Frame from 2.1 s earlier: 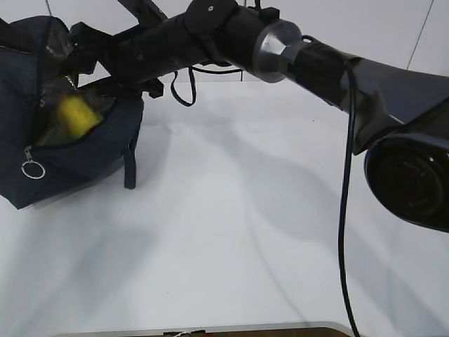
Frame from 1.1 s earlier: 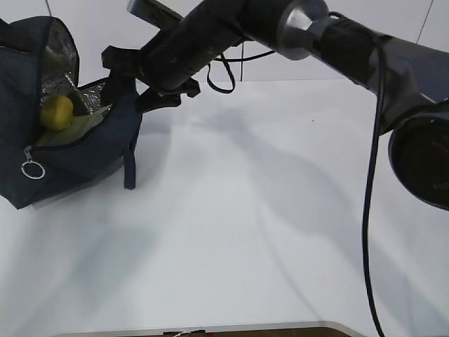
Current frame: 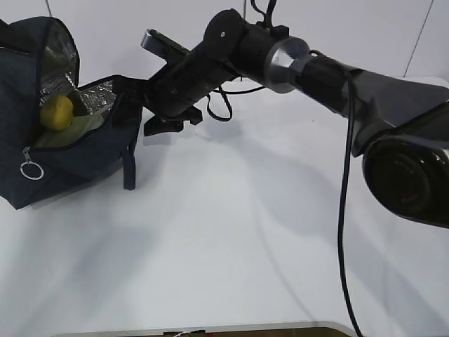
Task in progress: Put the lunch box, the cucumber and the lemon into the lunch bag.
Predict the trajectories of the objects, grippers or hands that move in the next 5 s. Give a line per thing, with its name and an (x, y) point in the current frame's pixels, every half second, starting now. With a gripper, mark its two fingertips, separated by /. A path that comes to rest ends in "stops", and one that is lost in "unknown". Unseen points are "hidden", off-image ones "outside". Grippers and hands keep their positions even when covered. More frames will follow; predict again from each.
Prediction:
navy lunch bag: (60, 116) (60, 119) (60, 123) (76, 124) (106, 121) (132, 126) (172, 131) (211, 135) (226, 138) (232, 139) (234, 139)
yellow lemon: (56, 113) (57, 115) (59, 117) (80, 117) (113, 117) (135, 120) (170, 122) (206, 124) (216, 127) hidden hidden
pale green lunch box: (72, 136) (73, 138) (75, 140) (91, 135) hidden hidden hidden (226, 133) hidden hidden hidden
robot's left gripper: (32, 51)/(32, 51) (32, 51)/(32, 51) (30, 56)/(30, 56) (42, 71)/(42, 71) (74, 79)/(74, 79) (104, 76)/(104, 76) (170, 92)/(170, 92) (197, 100)/(197, 99) (196, 100)/(199, 96) (196, 104)/(206, 91) (181, 80)/(189, 66)
robot's right gripper: (117, 123)/(144, 132) (114, 131)/(139, 138) (131, 146)/(132, 146) (161, 116)/(162, 116) (174, 82)/(175, 82) (208, 93)/(209, 92) (255, 67)/(256, 67) (254, 78)/(260, 74) (246, 86)/(265, 74) (244, 68)/(264, 57) (251, 22)/(275, 11)

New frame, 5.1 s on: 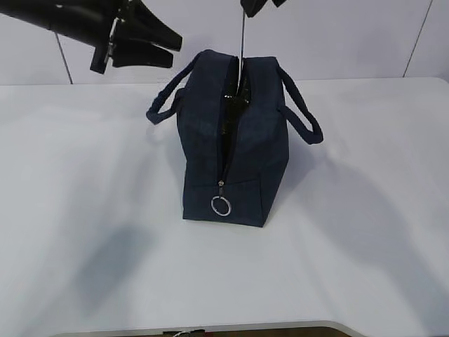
robot's left gripper: (177, 61)/(184, 46) (135, 54)/(147, 45) (54, 5)/outside (21, 17)/(38, 12) (10, 1)/outside outside outside stops
robot's right gripper: (250, 12)/(274, 3) outside outside (319, 65)/(346, 51) (300, 112)/(324, 99) (300, 174)/(321, 158) (266, 205)/(285, 188) (240, 239)/(257, 222) (225, 231)/(241, 216) (216, 224)/(232, 210) (208, 207)/(225, 193)

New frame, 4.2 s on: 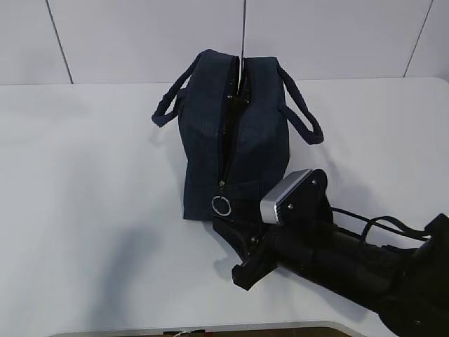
robot's left gripper: outside outside outside outside outside outside outside outside outside outside (44, 43)/(60, 35)
robot's right gripper: (218, 225)/(234, 210) (212, 215)/(228, 201) (207, 211)/(223, 198) (205, 221)/(221, 208) (207, 217)/(221, 206) (213, 211)/(220, 206) (217, 212)/(218, 212) (227, 204)/(227, 204) (240, 177)/(240, 177) (227, 128)/(227, 128) (226, 88)/(227, 87)

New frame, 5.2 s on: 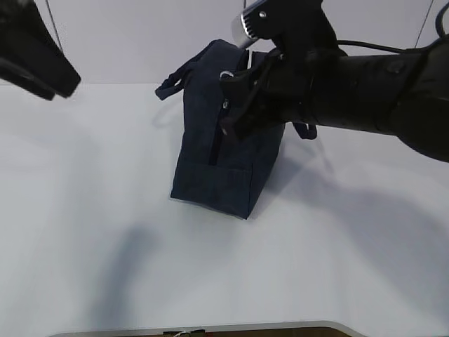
navy lunch bag: (230, 129) (232, 130) (234, 130) (236, 131) (234, 131) (232, 133) (228, 135) (224, 136) (219, 139) (212, 145) (211, 153)
robot's left gripper: (62, 92)/(78, 90) (76, 134)/(94, 140) (143, 147)/(161, 158) (181, 140)/(201, 154) (195, 136)/(199, 139) (197, 147)/(197, 147) (194, 154)/(194, 154) (194, 157)/(194, 157) (186, 153)/(186, 153) (180, 167)/(180, 167) (172, 181)/(172, 181)
robot's right gripper: (228, 90)/(229, 90) (232, 86)/(233, 86) (244, 78)/(245, 78) (246, 82)/(246, 82) (244, 83)/(245, 83) (243, 77)/(243, 77) (232, 67)/(233, 67) (228, 57)/(228, 57) (232, 57)/(233, 57) (226, 45)/(226, 45) (243, 46)/(244, 46)

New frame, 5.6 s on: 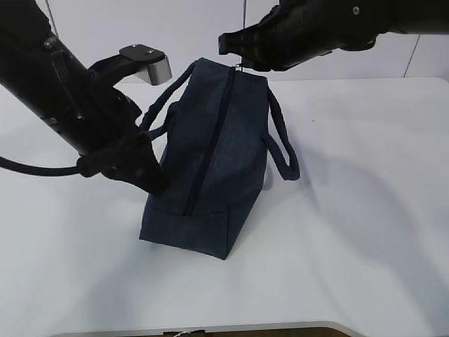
navy lunch bag: (211, 159) (211, 159) (211, 159) (211, 160) (205, 162) (200, 163) (199, 164) (199, 164) (198, 164) (199, 165) (199, 168)
robot's left gripper: (168, 189)/(168, 189) (155, 151)/(170, 161) (162, 94)/(183, 99) (183, 118)/(203, 122) (187, 133)/(188, 133) (178, 129)/(178, 129) (180, 128)/(181, 128) (177, 130)/(177, 130) (177, 131)/(177, 131) (181, 131)/(181, 132) (183, 132)/(183, 132)
robot's right gripper: (250, 64)/(250, 64) (251, 66)/(251, 66) (251, 66)/(252, 66) (251, 66)/(252, 66) (251, 67)/(252, 67) (253, 68)/(253, 68) (263, 73)/(263, 73) (260, 73)/(260, 73) (259, 72)/(260, 72) (257, 64)/(257, 64) (251, 94)/(251, 94)

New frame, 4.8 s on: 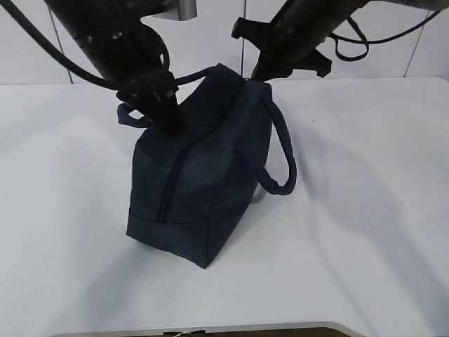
navy lunch bag: (201, 166) (198, 170) (201, 164) (199, 164) (196, 165) (193, 166) (188, 170) stops
robot's left gripper: (183, 132)/(183, 132) (183, 132)/(183, 132) (181, 97)/(196, 100) (194, 86)/(218, 89) (205, 96)/(215, 98) (207, 102)/(207, 103) (204, 108)/(204, 108) (203, 110)/(203, 110) (198, 112)/(205, 114) (161, 64)/(182, 69) (119, 18)/(142, 19)
robot's right gripper: (255, 82)/(256, 83) (248, 94)/(248, 94) (245, 61)/(245, 62) (244, 62)/(244, 62) (244, 61)/(244, 61) (243, 61)/(243, 61) (244, 102)/(244, 102) (244, 104)/(245, 104) (248, 39)/(271, 42) outside outside

